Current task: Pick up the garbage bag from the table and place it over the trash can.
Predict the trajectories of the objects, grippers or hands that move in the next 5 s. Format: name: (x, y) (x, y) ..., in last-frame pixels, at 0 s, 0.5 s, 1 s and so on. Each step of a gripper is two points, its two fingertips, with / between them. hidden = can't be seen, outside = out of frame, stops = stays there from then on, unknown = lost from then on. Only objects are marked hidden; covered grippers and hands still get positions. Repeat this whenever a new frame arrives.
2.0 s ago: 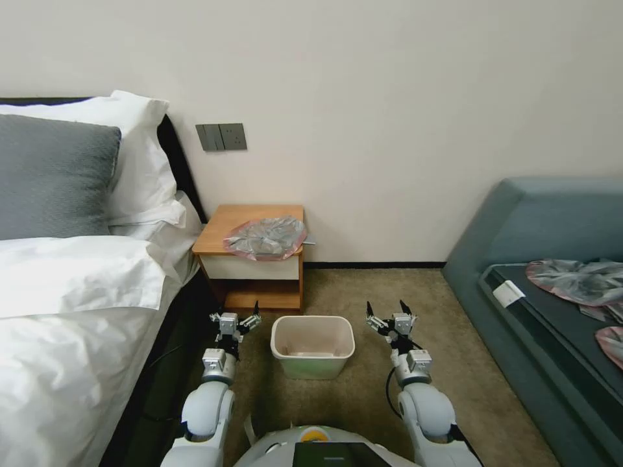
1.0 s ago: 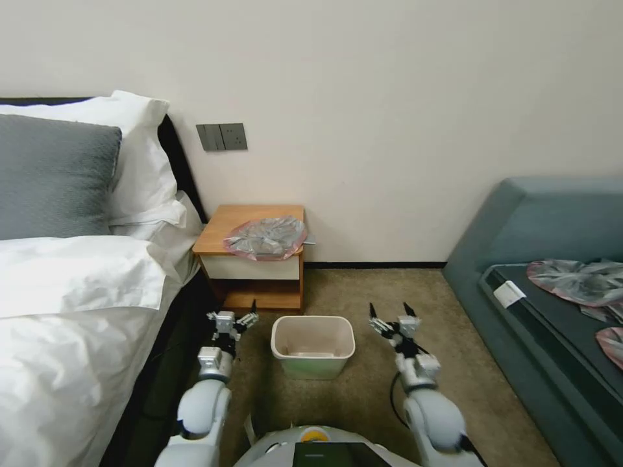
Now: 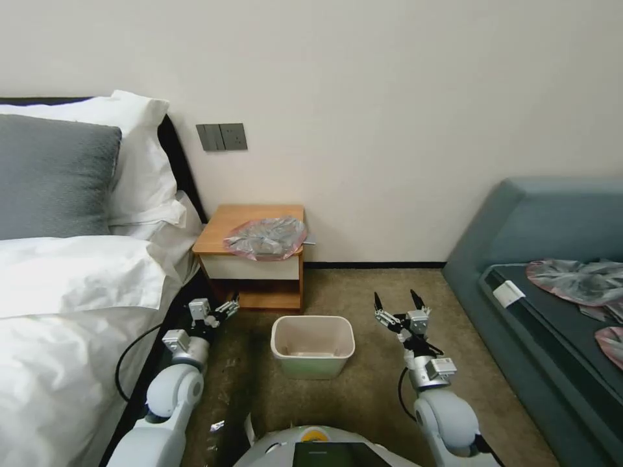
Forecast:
gray garbage bag with pink rim: (267, 238) (267, 238) (267, 238) (267, 238) (267, 238) (267, 239) (270, 240) (273, 272) (279, 311) (286, 331) (286, 334)
left gripper: (205, 292)/(237, 292) (208, 294)/(239, 292) (213, 298)/(241, 295) (218, 303)/(243, 301) (216, 303)/(241, 301) (215, 303)/(240, 301) (215, 303)/(240, 301) (209, 305)/(235, 302) (203, 306)/(231, 302) (204, 306)/(231, 302) (211, 307)/(237, 305)
right gripper: (375, 291)/(411, 289) (347, 277)/(370, 260) (325, 261)/(338, 237) (308, 246)/(318, 225) (303, 243)/(308, 230) (304, 240)/(306, 238) (308, 241)/(310, 239) (313, 274)/(315, 272) (318, 308)/(320, 306) (326, 328)/(328, 322) (328, 334)/(334, 318)

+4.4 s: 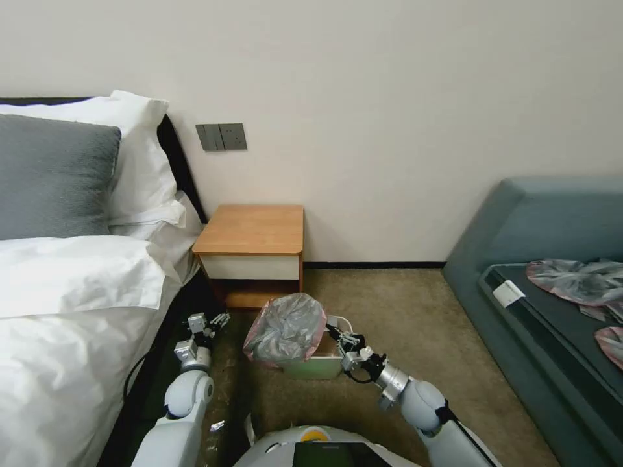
gray garbage bag with pink rim: (286, 330) (286, 334) (287, 335) (288, 336) (289, 337) (293, 337) (295, 337) (297, 339) (296, 339) (287, 326) (283, 316)
light green trash can: (312, 346) (312, 346) (312, 346) (312, 346) (312, 346) (312, 346) (312, 346) (312, 348) (311, 347) (302, 331) (298, 321)
left gripper: (203, 306)/(231, 302) (208, 306)/(234, 303) (224, 315)/(250, 315) (239, 324)/(265, 328) (255, 334)/(281, 341) (260, 327)/(283, 333) (267, 325)/(283, 329) (273, 329)/(282, 331) (273, 328)/(277, 330) (262, 317)/(266, 318) (257, 307)/(261, 308)
right gripper: (325, 326)/(327, 323) (327, 335)/(332, 319) (334, 331)/(344, 312) (340, 328)/(355, 304) (347, 325)/(367, 297) (344, 325)/(365, 296) (344, 326)/(363, 297) (343, 328)/(363, 299) (340, 327)/(362, 299) (331, 315)/(360, 288) (317, 308)/(349, 286)

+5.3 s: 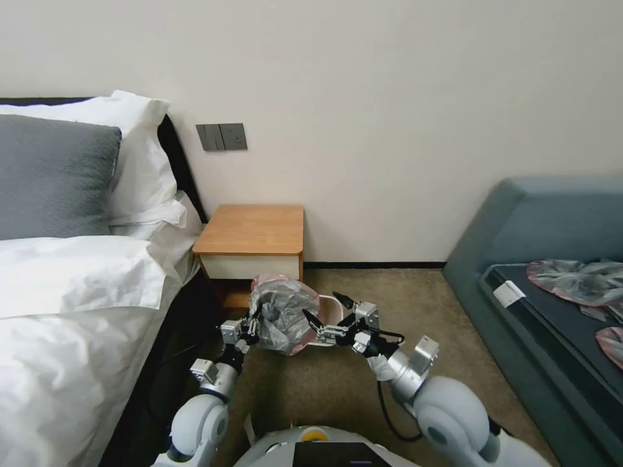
gray garbage bag with pink rim: (284, 313) (288, 314) (290, 314) (291, 313) (292, 312) (293, 311) (294, 310) (295, 310) (287, 306) (278, 301) (279, 299)
light green trash can: (300, 319) (305, 323) (307, 324) (307, 324) (307, 324) (307, 324) (302, 320) (297, 314) (290, 308) (282, 303) (282, 303)
left gripper: (258, 303)/(262, 304) (263, 300)/(267, 301) (264, 299)/(268, 300) (265, 298)/(269, 299) (265, 298)/(269, 299) (265, 298)/(269, 299) (261, 296)/(265, 297) (257, 293)/(261, 294) (249, 293)/(253, 293) (241, 293)/(245, 293) (242, 292)/(246, 292)
right gripper: (303, 309)/(333, 291) (308, 304)/(332, 280) (301, 300)/(321, 282) (306, 296)/(320, 283) (313, 292)/(322, 283) (321, 288)/(325, 284) (328, 290)/(331, 287) (336, 294)/(339, 291) (330, 286)/(348, 283) (324, 278)/(357, 275) (295, 299)/(323, 300)

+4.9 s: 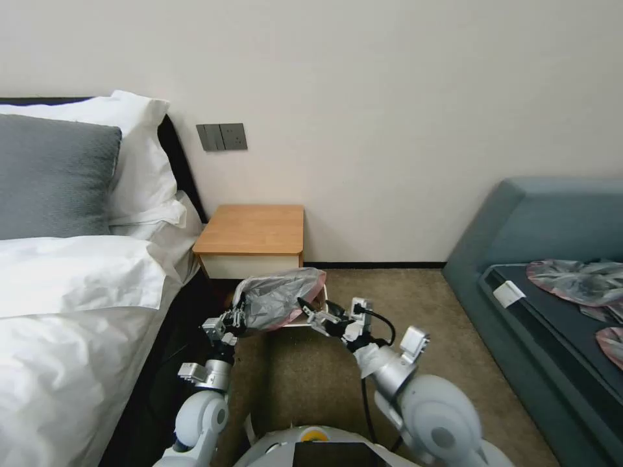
right gripper: (297, 298)/(325, 300) (289, 306)/(316, 304) (283, 306)/(311, 306) (287, 306)/(297, 307) (290, 307)/(293, 306) (298, 313)/(301, 312) (310, 323)/(313, 321) (315, 325)/(321, 322) (314, 313)/(333, 305) (314, 303)/(340, 292) (317, 301)/(330, 295)

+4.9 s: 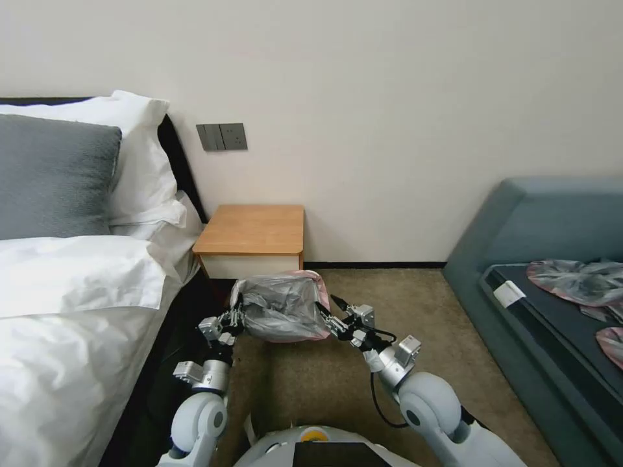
right gripper: (315, 301)/(331, 295) (321, 300)/(328, 297) (323, 299)/(328, 296) (324, 297)/(330, 293) (329, 293)/(331, 290) (337, 292)/(340, 290) (326, 285)/(339, 281) (318, 289)/(337, 283) (320, 288)/(334, 283) (325, 285)/(330, 282) (330, 281)/(333, 279)

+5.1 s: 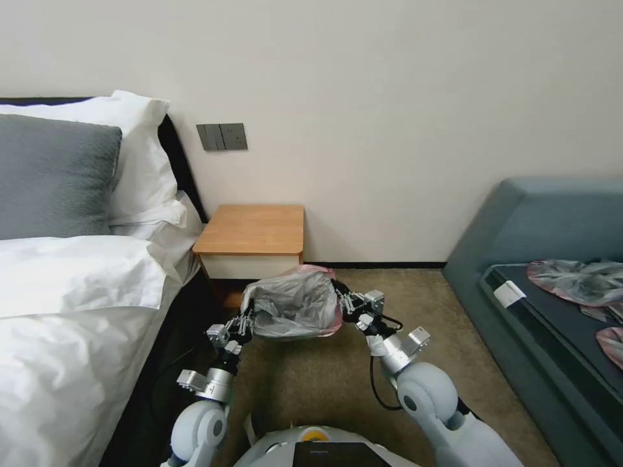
gray garbage bag with pink rim: (293, 303) (288, 303) (285, 295) (283, 292) (280, 291) (279, 290) (280, 290) (285, 290) (285, 294) (290, 312) (292, 317)
light green trash can: (291, 305) (286, 304) (284, 296) (282, 292) (279, 292) (278, 291) (279, 291) (284, 291) (284, 295) (289, 313) (292, 318)
left gripper: (250, 298)/(254, 298) (241, 291)/(245, 291) (239, 289)/(243, 289) (236, 288)/(240, 288) (235, 289)/(238, 289) (235, 289)/(238, 289) (236, 288)/(239, 288) (237, 288)/(241, 288) (237, 288)/(241, 288) (248, 296)/(252, 296) (257, 300)/(261, 301)
right gripper: (331, 280)/(334, 278) (336, 284)/(339, 282) (341, 284)/(344, 282) (336, 283)/(344, 284) (325, 281)/(341, 286) (322, 278)/(335, 283) (326, 283)/(329, 282) (336, 290)/(339, 289) (346, 285)/(349, 284) (329, 279)/(332, 277) (306, 305)/(308, 302)

